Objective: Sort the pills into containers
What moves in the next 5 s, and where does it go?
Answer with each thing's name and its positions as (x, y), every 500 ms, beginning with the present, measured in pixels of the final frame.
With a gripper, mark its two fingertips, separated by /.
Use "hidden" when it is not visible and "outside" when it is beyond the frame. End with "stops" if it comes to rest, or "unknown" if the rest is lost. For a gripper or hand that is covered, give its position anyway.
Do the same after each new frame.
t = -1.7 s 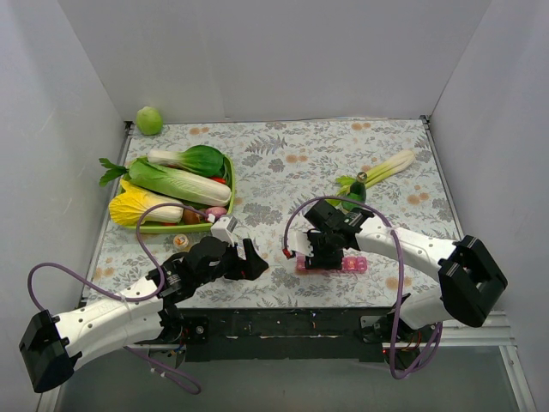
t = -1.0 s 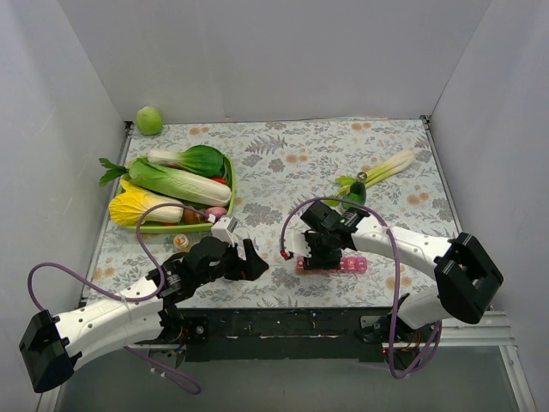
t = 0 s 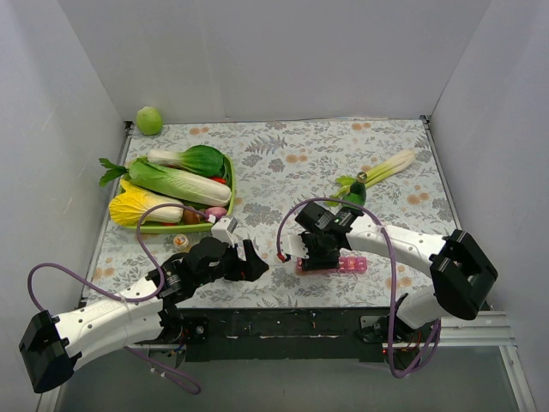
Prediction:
white pill bottle: hidden hidden hidden (328, 227) (346, 200) (338, 220) (326, 254) (325, 262) hidden hidden hidden
robot's left gripper: (246, 263)/(268, 265) (245, 263)/(267, 266) (246, 263)/(268, 266) (245, 250)/(265, 254) (238, 246)/(259, 250) (238, 251)/(259, 256) stops
robot's right gripper: (325, 267)/(321, 250) (326, 267)/(322, 250) (323, 265)/(319, 247) (323, 211)/(331, 189) (348, 172)/(364, 153) (321, 233)/(328, 214) (326, 267)/(326, 249) (328, 273)/(327, 256) (326, 267)/(324, 250) stops

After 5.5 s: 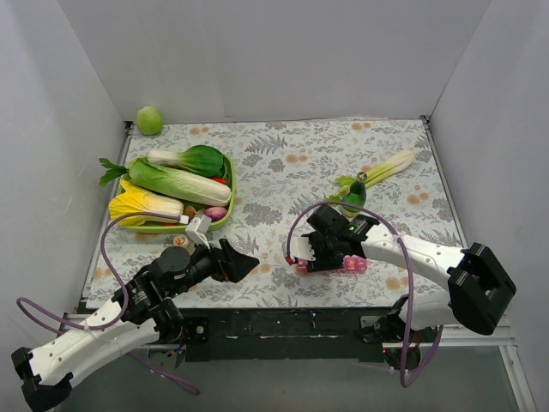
robot's left gripper: (239, 255)/(258, 258) (239, 254)/(258, 258) (239, 254)/(258, 258) (239, 254)/(258, 258) (239, 254)/(258, 258) (239, 255)/(258, 259) (239, 255)/(258, 259) (239, 255)/(257, 259) (229, 269)/(257, 262) (212, 280)/(240, 275) (220, 273)/(240, 269)
robot's right gripper: (325, 265)/(321, 248) (324, 266)/(320, 248) (326, 265)/(321, 248) (325, 263)/(320, 246) (326, 264)/(320, 247) (325, 263)/(319, 246) (323, 262)/(317, 245) (322, 263)/(317, 245) (316, 258)/(317, 238) stops

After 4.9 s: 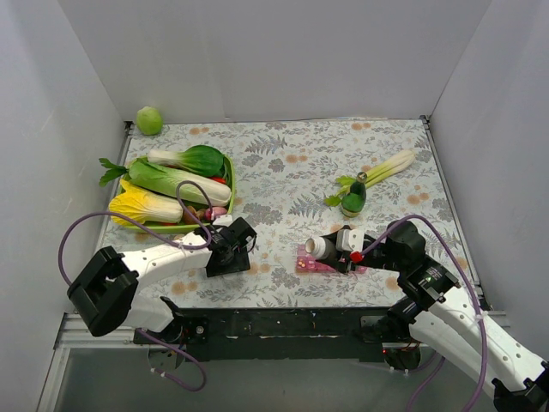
white pill bottle: (322, 248) (322, 248) (321, 240) (324, 234) (326, 233) (326, 234) (326, 246) (321, 242) (319, 236) (325, 227) (328, 227)
white bottle cap: hidden hidden (291, 236) (307, 230) (308, 228) (310, 230) (309, 240) (307, 235) (306, 228) (311, 222) (313, 223)
small clear pill jar: (181, 243) (181, 243) hidden hidden hidden hidden hidden hidden (188, 253) (188, 253) hidden
robot's left gripper: (220, 272)/(241, 268) (227, 272)/(238, 270) (289, 234)/(295, 231) (305, 229)/(309, 225) (305, 227)/(310, 222) (309, 229)/(314, 224) (308, 243)/(312, 244) (306, 237)/(311, 246) (284, 213)/(297, 217) (294, 222)/(307, 213) (308, 225)/(318, 218)
robot's right gripper: (315, 258)/(318, 237) (315, 258)/(318, 237) (316, 249)/(319, 229) (315, 243)/(319, 223) (317, 241)/(321, 221) (320, 242)/(323, 222) (314, 265)/(316, 247) (308, 264)/(306, 249) (312, 247)/(313, 228) (318, 238)/(321, 218) (317, 238)/(320, 218)

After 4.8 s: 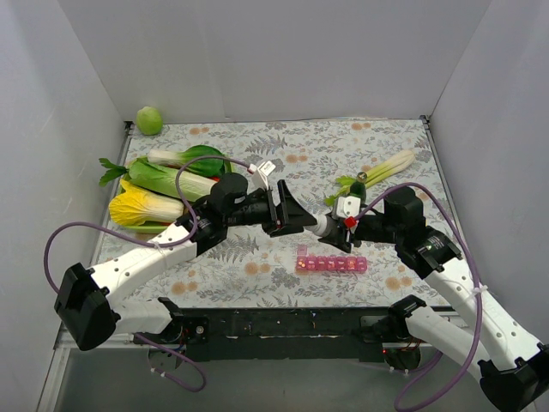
white pill bottle: (328, 227) (328, 227) (329, 229) (329, 234) (328, 240) (326, 239) (324, 235) (326, 235) stops
white bottle cap: (313, 223) (314, 223) (316, 224) (316, 229) (315, 235) (313, 232) (312, 228) stops
robot's left gripper: (304, 228)/(316, 220) (311, 224)/(318, 220) (312, 222)/(321, 219) (312, 228)/(321, 227) (307, 233)/(318, 240) (299, 220)/(315, 230) (295, 224)/(312, 220) (307, 226)/(320, 223) (310, 229)/(317, 227) stops
robot's right gripper: (318, 238)/(321, 217) (318, 238)/(321, 217) (319, 237)/(323, 217) (318, 244)/(322, 224) (311, 254)/(312, 238) (313, 251)/(313, 234) (316, 247)/(318, 228) stops

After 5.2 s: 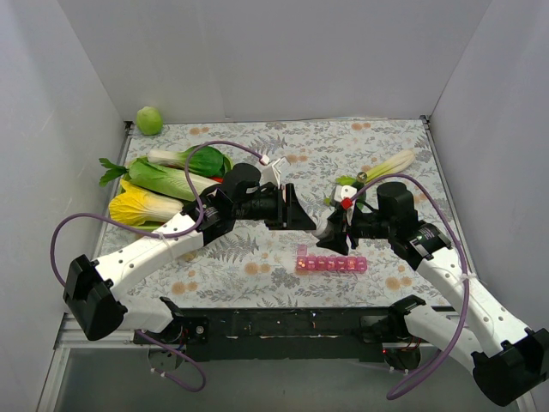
white pill bottle: (328, 231) (325, 233) (327, 236) (327, 238) (326, 241) (324, 250) (324, 248) (324, 241) (327, 238) stops
white bottle cap: (315, 226) (313, 227) (315, 230) (315, 232) (316, 235) (315, 244) (315, 242) (315, 233) (317, 231) stops
robot's left gripper: (308, 226)/(316, 226) (307, 222)/(316, 221) (309, 228)/(317, 228) (309, 232)/(316, 232) (312, 232)/(318, 233) (312, 240)/(316, 243) (310, 243)/(314, 253) (290, 219)/(301, 232) (304, 226)/(328, 233) (302, 222)/(324, 228) (292, 230)/(314, 237)
robot's right gripper: (316, 243)/(320, 225) (315, 245)/(319, 227) (316, 248)/(320, 231) (316, 249)/(319, 232) (316, 252)/(320, 236) (313, 262)/(314, 247) (313, 262)/(310, 248) (315, 253)/(315, 235) (316, 248)/(319, 231) stops

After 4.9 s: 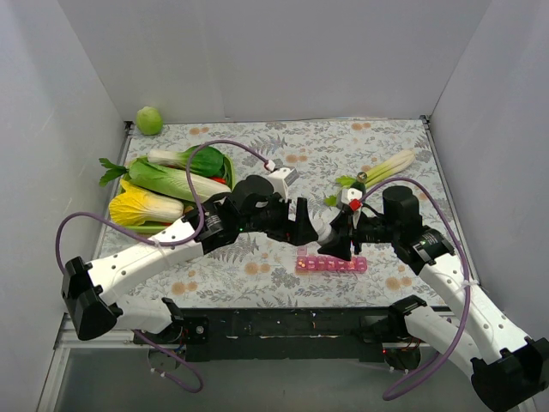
white pill bottle: (327, 235) (325, 233) (326, 235) (327, 237) (327, 239) (323, 251) (323, 248) (325, 243) (326, 240) stops
white bottle cap: (317, 227) (316, 227) (316, 228) (317, 230) (317, 233) (312, 243) (312, 240) (315, 236) (316, 234) stops
robot's left gripper: (295, 228)/(317, 235) (264, 233)/(286, 238) (299, 218)/(317, 224) (311, 224)/(322, 229) (312, 229)/(318, 235) (308, 237)/(310, 250) (283, 219)/(293, 239) (300, 229)/(323, 238) (298, 226)/(321, 233) (274, 244)/(297, 251) (289, 225)/(306, 236)
robot's right gripper: (317, 249)/(320, 232) (317, 248)/(319, 230) (317, 248)/(319, 230) (316, 248)/(319, 230) (316, 251)/(317, 233) (315, 266)/(312, 250) (315, 263)/(314, 245) (316, 253)/(317, 234) stops

